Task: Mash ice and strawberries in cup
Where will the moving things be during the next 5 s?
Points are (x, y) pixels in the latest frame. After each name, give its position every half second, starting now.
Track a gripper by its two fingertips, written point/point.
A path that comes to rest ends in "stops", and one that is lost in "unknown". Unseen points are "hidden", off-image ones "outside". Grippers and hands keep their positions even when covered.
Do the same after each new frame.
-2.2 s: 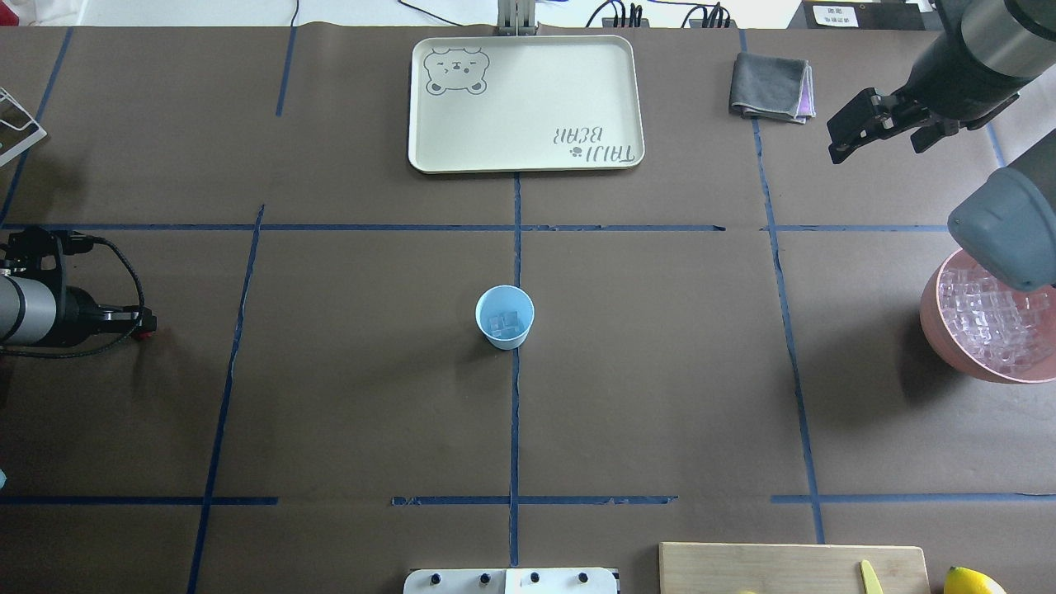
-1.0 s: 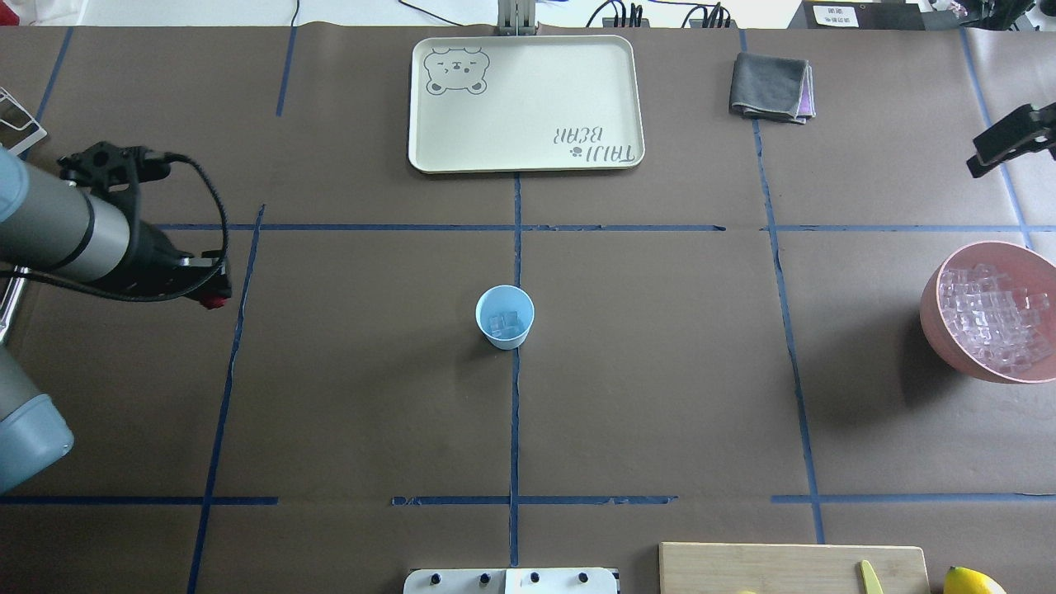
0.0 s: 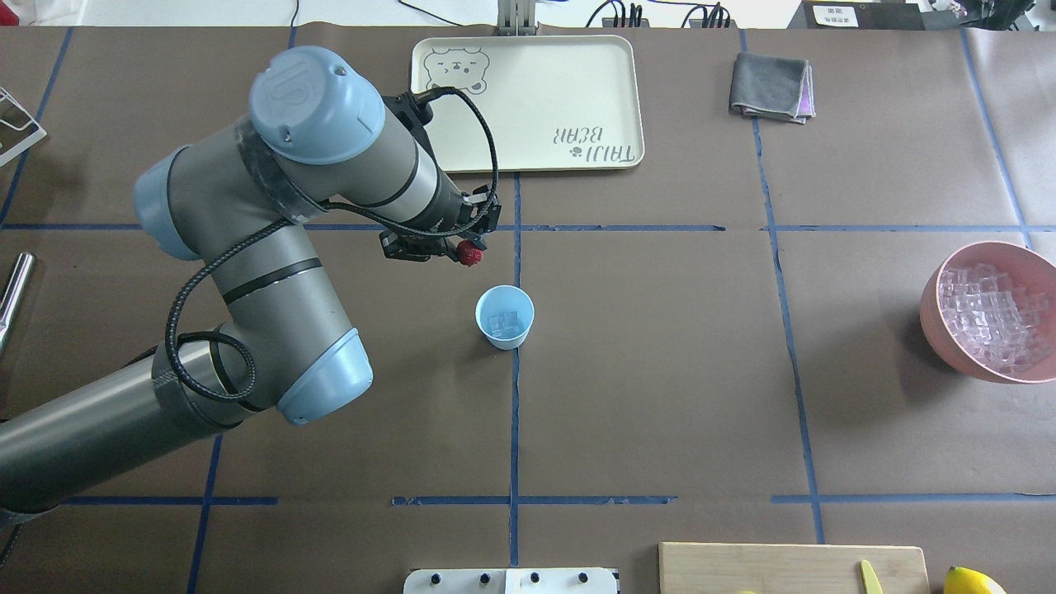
red strawberry: (469, 254) (484, 278) (499, 301) (503, 307) stops
robot's left gripper: (460, 258)/(483, 248) (483, 291)/(505, 283) (486, 302)/(508, 294) (485, 302)/(512, 293) (467, 305)/(530, 283) (455, 286)/(519, 266) (389, 252)/(453, 233) (224, 222)/(295, 218) (61, 241)/(133, 248) (3, 274)/(67, 281) outside/(49, 291)

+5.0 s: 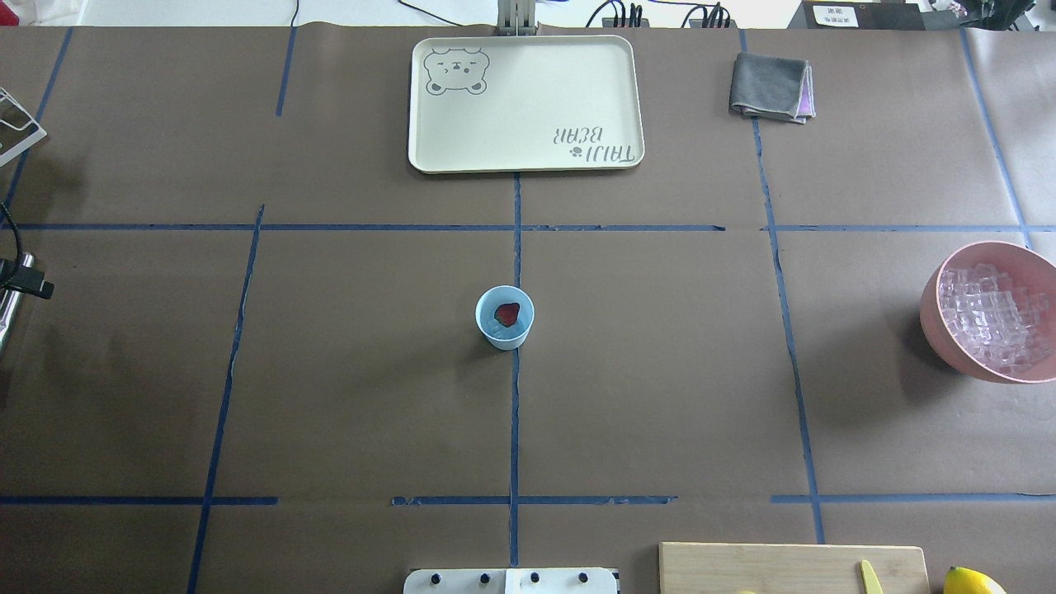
steel muddler with black tip: (3, 323) (3, 323) (3, 323) (3, 323) (3, 323) (6, 323) (2, 288) (14, 215) (46, 150) (175, 140) (280, 155)
robot's left gripper: outside/(49, 291) outside/(50, 285) outside/(48, 287) outside/(47, 288) outside/(45, 289) (8, 287)/(39, 290) (10, 267)/(28, 268) (13, 189)/(32, 191) (71, 85)/(92, 92) (184, 84)/(205, 93) (275, 107)/(293, 118)

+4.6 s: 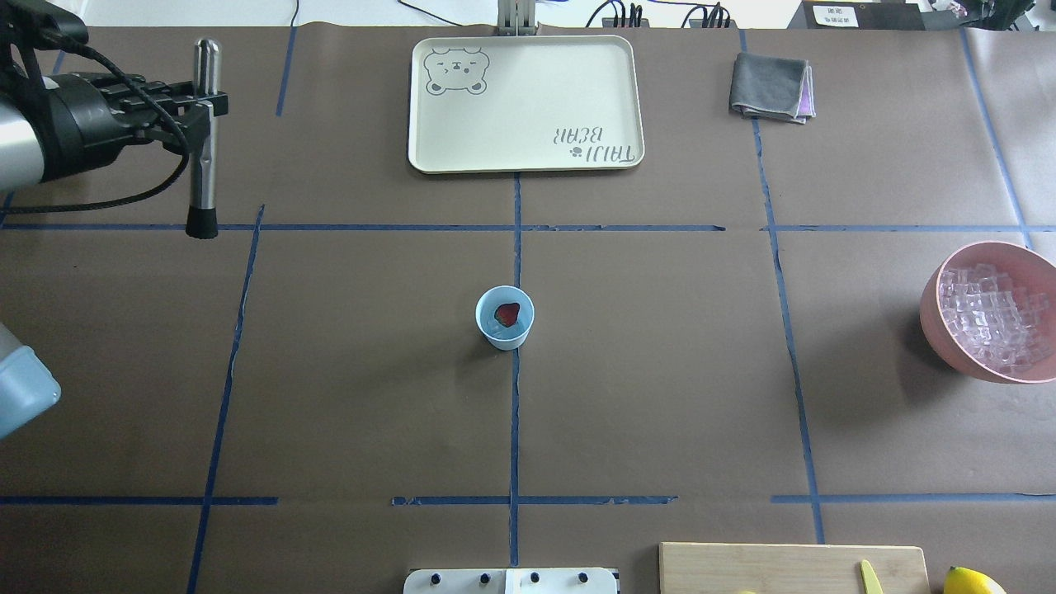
steel muddler with black tip: (205, 140) (295, 158) (351, 196) (400, 236) (452, 270) (471, 265) (491, 262) (497, 261) (503, 261) (508, 267) (505, 282)
robot's left gripper: (205, 90)/(225, 100) (289, 111)/(307, 123) (359, 152)/(375, 165) (391, 202)/(408, 217) (446, 234)/(464, 248) (467, 229)/(486, 244) (486, 218)/(505, 232) (491, 220)/(509, 233) (505, 224)/(523, 237) (502, 231)/(520, 244) (503, 246)/(520, 259)

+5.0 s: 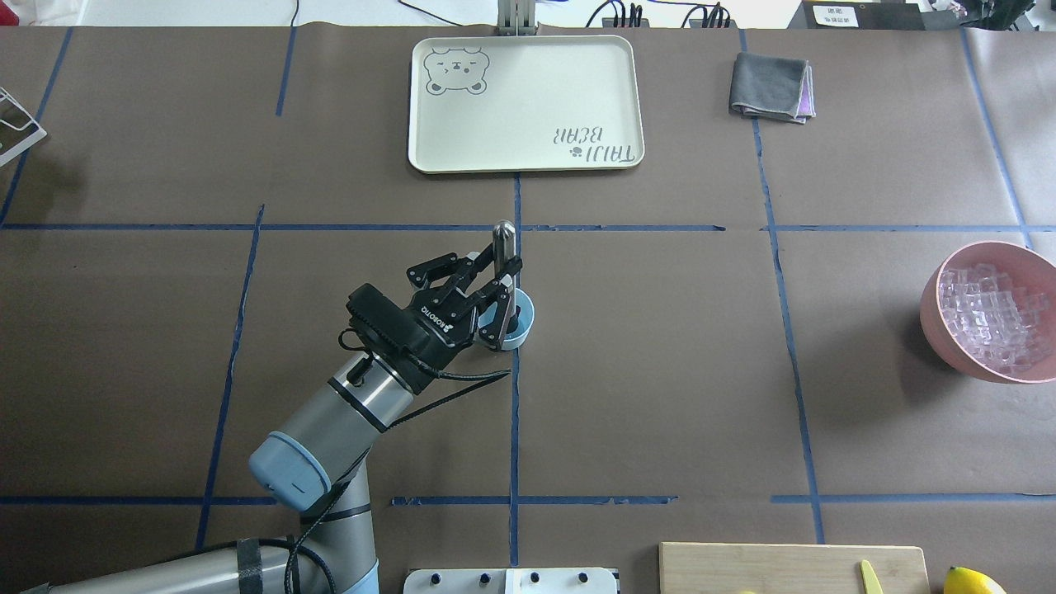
steel muddler with black tip: (505, 282) (504, 277) (492, 239) (482, 207) (329, 152) (198, 170) (90, 208) (36, 247) (14, 277) (9, 290) (4, 303)
robot's left gripper: (503, 246)/(520, 259) (502, 247)/(520, 260) (489, 205)/(507, 218) (456, 143)/(474, 156) (324, 106)/(336, 112) (195, 123)/(206, 120) (86, 173)/(98, 165) (36, 218)/(50, 212) (10, 263)/(26, 261) (10, 291)/(26, 290) (0, 300)/(17, 301)

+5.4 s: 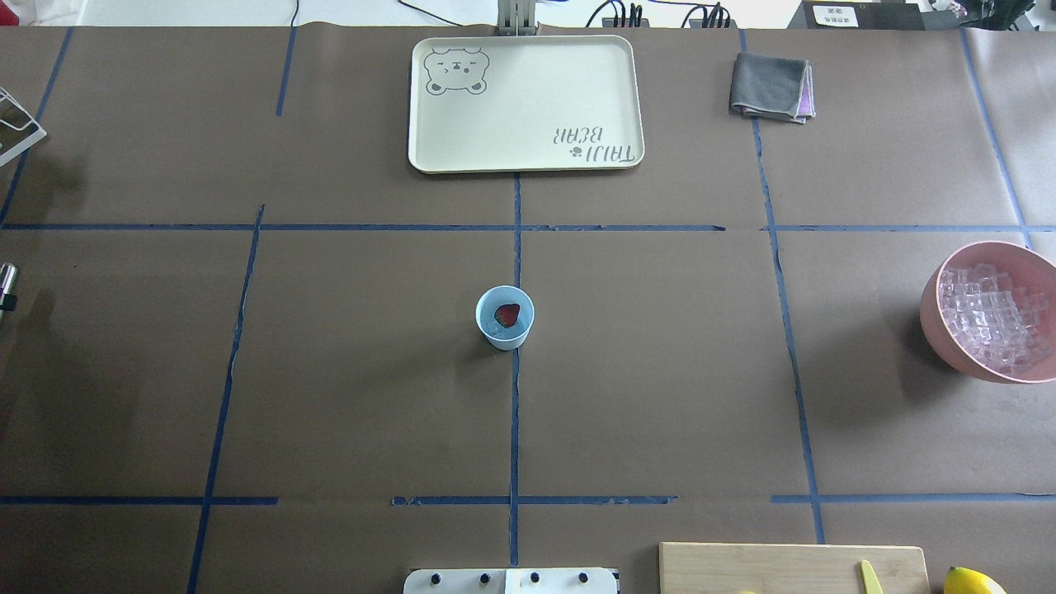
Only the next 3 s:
robot's left gripper: outside/(14, 303) outside/(22, 300) outside outside outside outside outside

